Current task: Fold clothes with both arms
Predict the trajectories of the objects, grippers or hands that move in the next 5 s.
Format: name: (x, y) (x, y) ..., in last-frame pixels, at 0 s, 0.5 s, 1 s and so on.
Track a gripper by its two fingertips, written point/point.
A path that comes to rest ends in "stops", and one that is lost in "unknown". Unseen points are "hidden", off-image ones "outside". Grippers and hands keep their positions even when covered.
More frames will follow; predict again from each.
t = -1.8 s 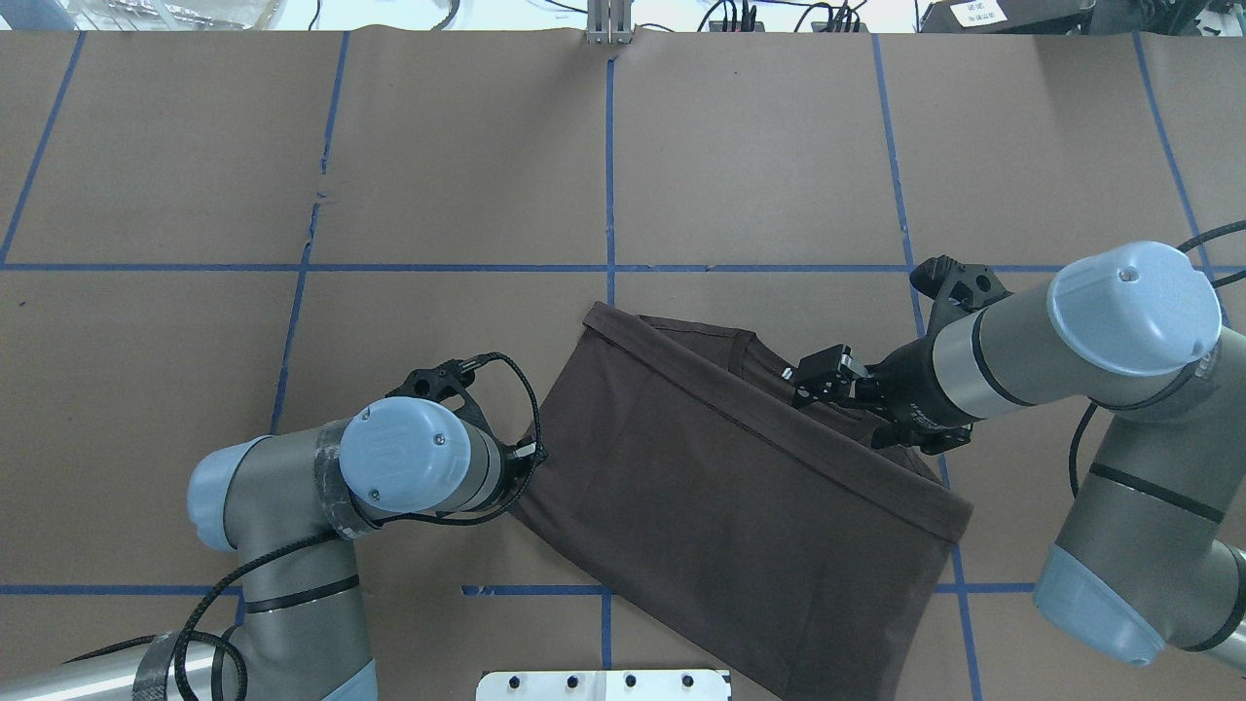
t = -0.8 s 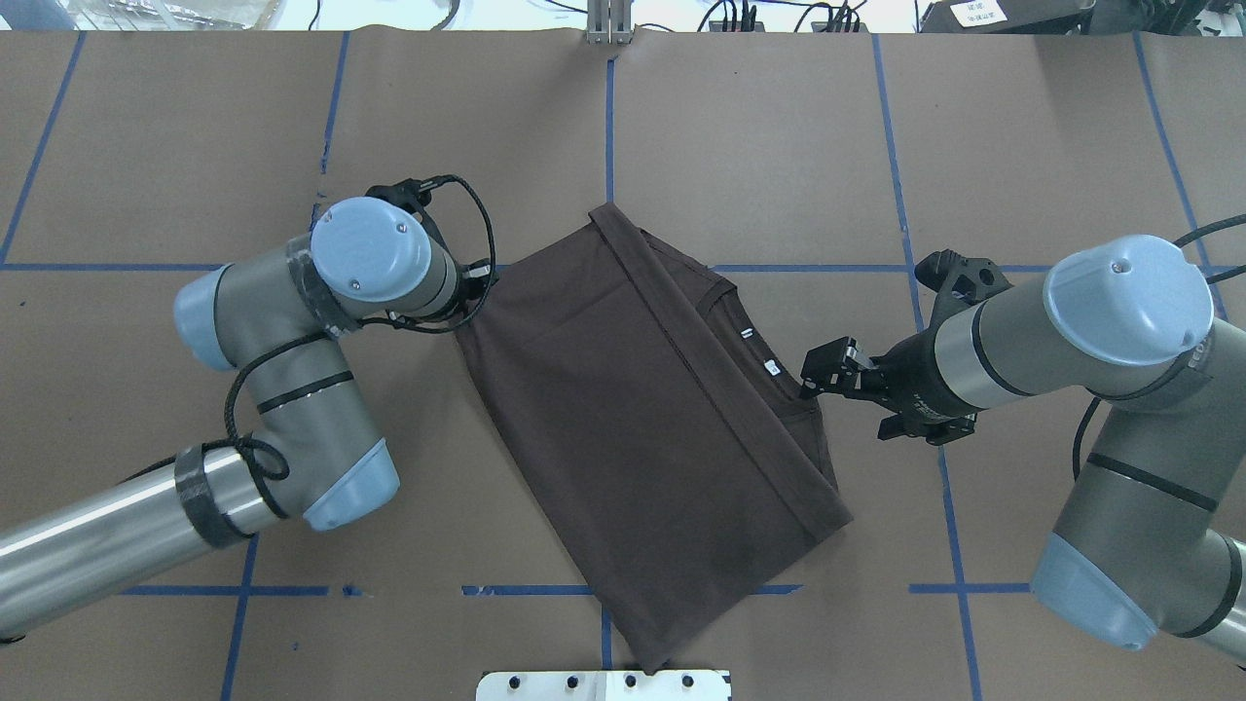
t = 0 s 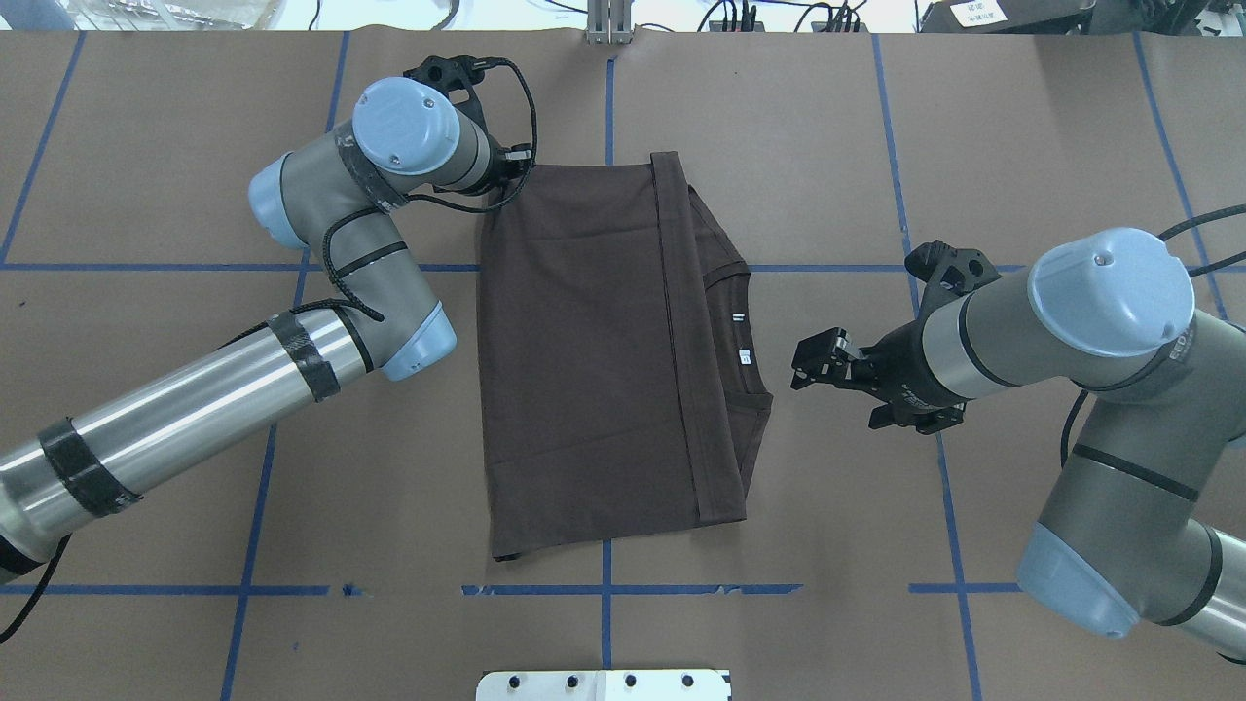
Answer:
robot's left gripper: (500, 180)/(501, 180) (512, 166)/(513, 166) (515, 161)/(523, 159) (491, 138)/(545, 131) (461, 140)/(529, 130) (399, 165)/(477, 158) (394, 184)/(472, 178) (399, 198)/(476, 193) stops
robot's right gripper: (798, 383)/(869, 419) (794, 379)/(865, 414) (793, 379)/(864, 415) (780, 375)/(851, 406) (738, 389)/(812, 405) (680, 432)/(758, 431) (647, 489)/(722, 481) (662, 502)/(736, 490) (670, 504)/(744, 490) (683, 502)/(756, 486) (703, 485)/(775, 469)

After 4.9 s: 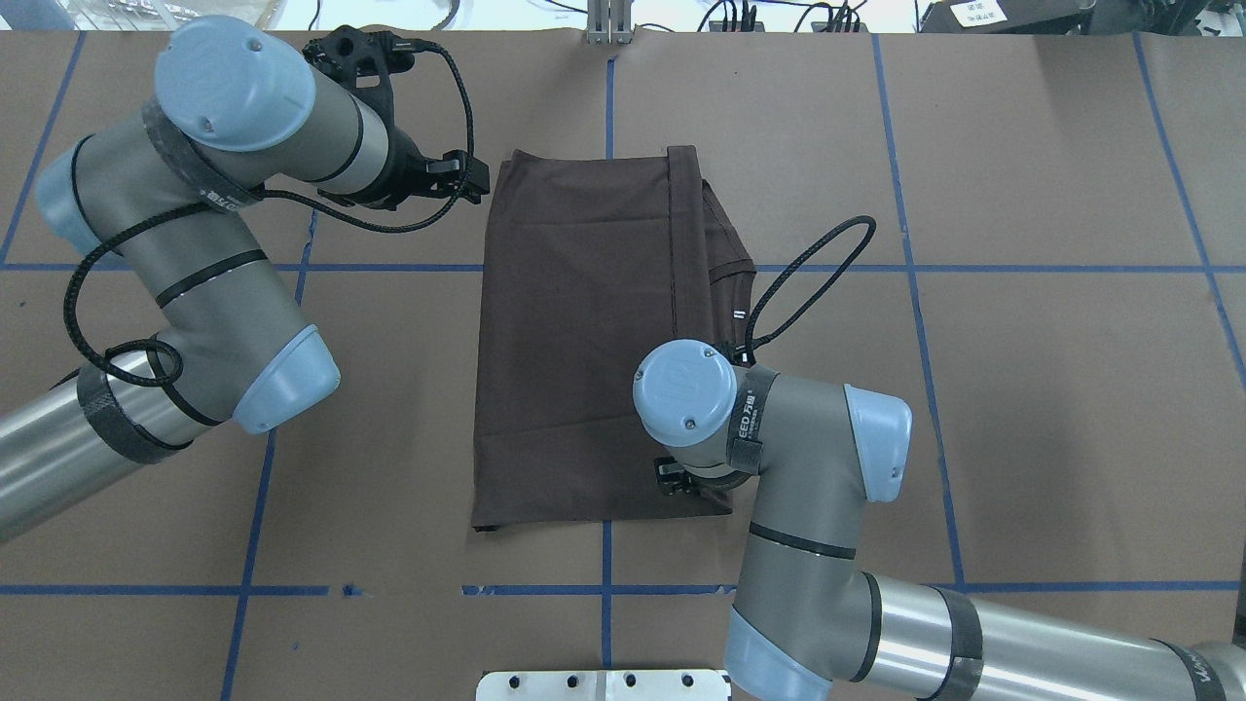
robot's right gripper: (700, 488)/(773, 471) (725, 469)/(798, 452) (721, 466)/(795, 447) (658, 453)/(731, 431) (663, 482)/(723, 451) (680, 490)/(717, 468) (690, 489)/(708, 478) (694, 489)/(710, 479) (692, 493)/(708, 483) (690, 498)/(707, 487) (697, 493)/(700, 491)

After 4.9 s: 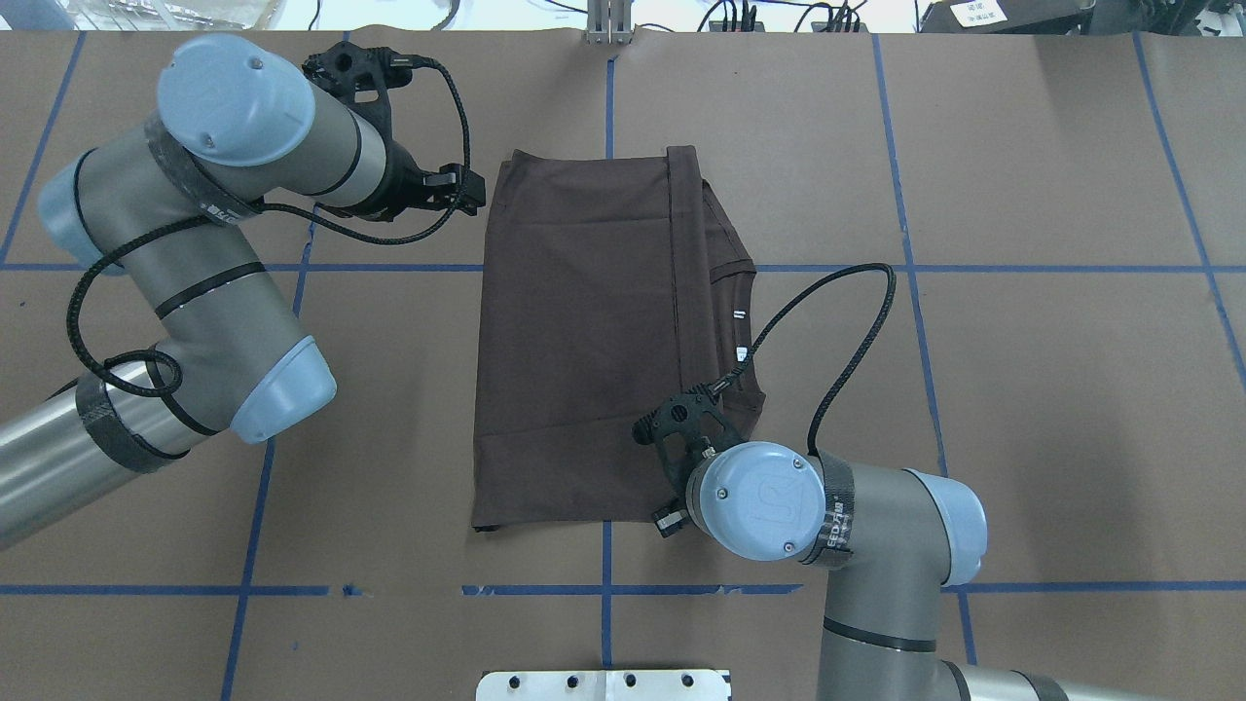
dark brown T-shirt: (609, 335) (613, 338) (616, 341) (632, 357) stops
robot's left gripper: (395, 212)/(471, 207) (397, 214)/(473, 209) (397, 216)/(473, 211) (397, 217)/(473, 212) (398, 216)/(474, 211) (404, 211)/(481, 206) (413, 204)/(490, 200) (418, 196)/(496, 192) stops
robot's right gripper: (696, 494)/(701, 491) (703, 479)/(704, 479) (746, 480)/(747, 479) (796, 497)/(798, 497) (792, 485)/(817, 475) (749, 418)/(817, 396) (700, 328)/(771, 309) (708, 309)/(776, 289) (730, 334)/(797, 317) (740, 352)/(807, 335) (744, 363)/(812, 347)

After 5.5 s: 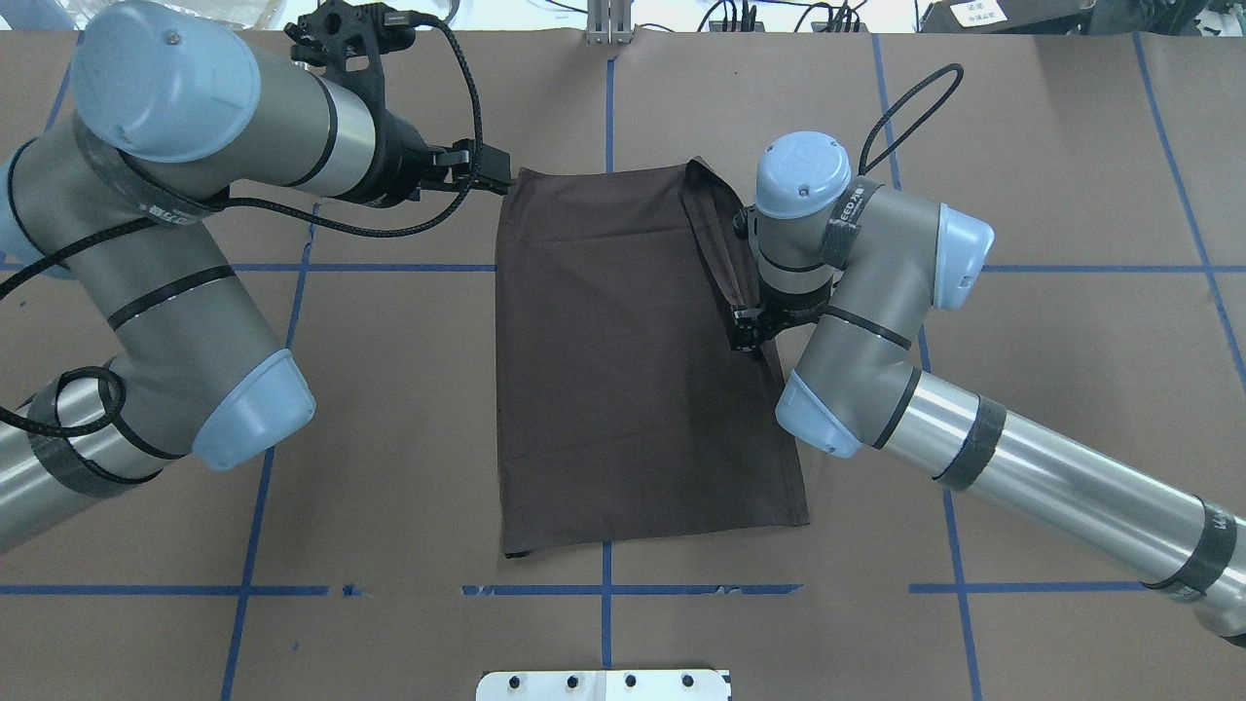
robot's left gripper: (421, 189)/(502, 184) (422, 190)/(503, 185) (423, 190)/(504, 185) (420, 188)/(500, 184) (419, 188)/(500, 183) (422, 194)/(503, 189) (425, 196)/(505, 191) (415, 231)/(493, 222) (427, 341)/(501, 309) (469, 488)/(537, 446) (480, 556)/(547, 513)
robot's right gripper: (757, 355)/(824, 339) (790, 333)/(858, 315) (773, 285)/(841, 267) (709, 236)/(774, 219) (694, 220)/(756, 201) (709, 222)/(770, 203) (739, 206)/(801, 187) (738, 187)/(802, 171) (776, 227)/(846, 217) (795, 317)/(872, 315) (781, 346)/(859, 346)

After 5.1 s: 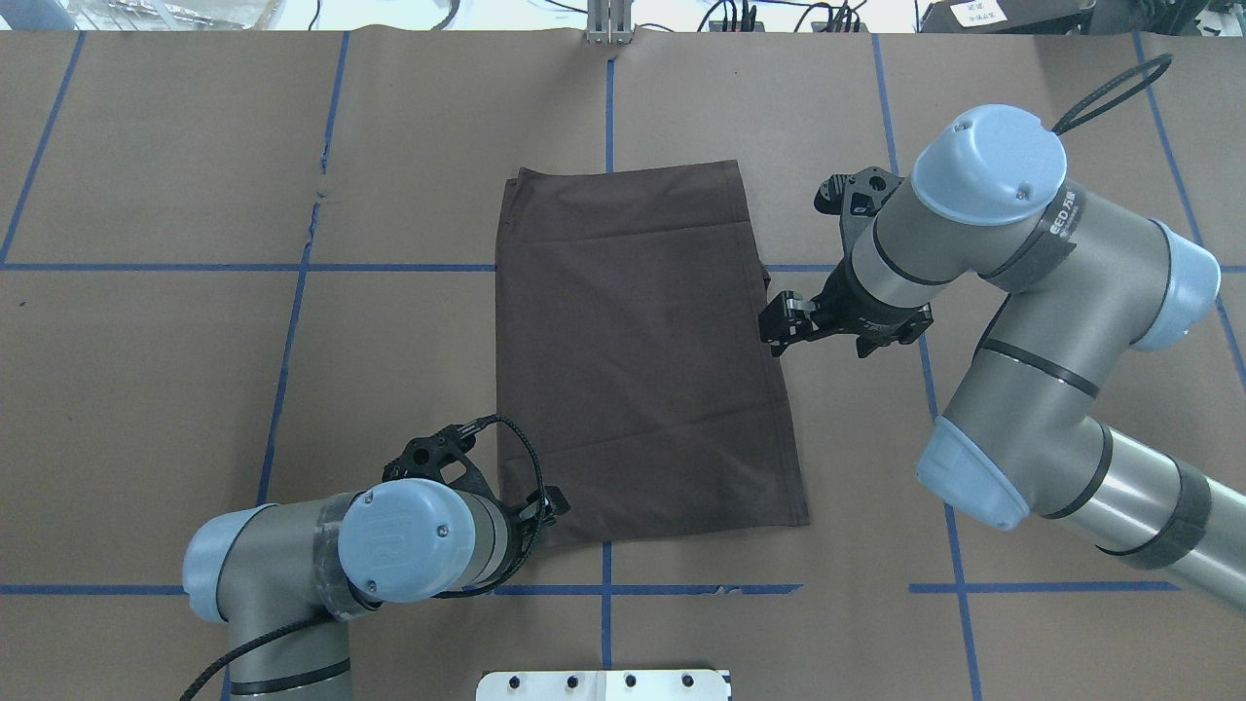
robot's left gripper: (481, 560)/(547, 516) (486, 561)/(549, 519) (501, 553)/(541, 525) (519, 539)/(520, 539) (514, 535)/(516, 535) stops
robot's right gripper: (777, 349)/(855, 350) (766, 357)/(844, 357) (766, 356)/(844, 356) (766, 356)/(845, 357) (747, 371)/(825, 382) (715, 426)/(787, 456) (724, 474)/(791, 512) (724, 500)/(790, 539) (728, 498)/(793, 537) (730, 499)/(789, 534) (737, 501)/(773, 523)

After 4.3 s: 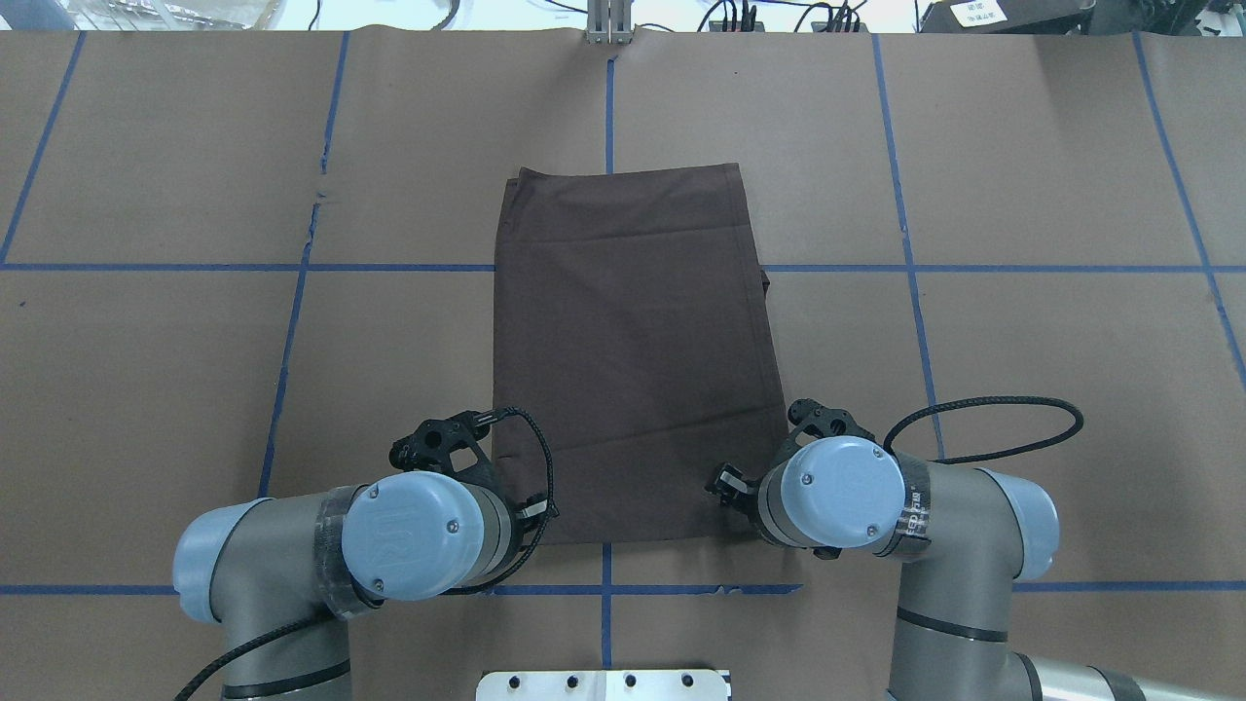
dark brown T-shirt: (637, 362) (638, 362) (638, 362) (637, 361) (629, 380) (615, 415) (616, 375) (616, 334) (616, 310) stops
robot's left gripper: (512, 529)/(513, 529) (512, 529)/(514, 529) (513, 529)/(514, 529) (515, 528)/(517, 528) (518, 533)/(519, 533) (497, 571)/(499, 570) (487, 485)/(489, 484) (498, 334)/(500, 333) (468, 188)/(488, 176) (401, 147)/(462, 119) (361, 145)/(425, 121)
robot's right gripper: (728, 497)/(793, 536) (734, 502)/(781, 530) (746, 504)/(754, 509) (736, 493)/(738, 494) (728, 501)/(730, 503) (713, 541)/(715, 543) (715, 440)/(717, 442) (707, 305)/(709, 307) (707, 217)/(725, 230) (717, 171)/(771, 207) (776, 169)/(836, 199)

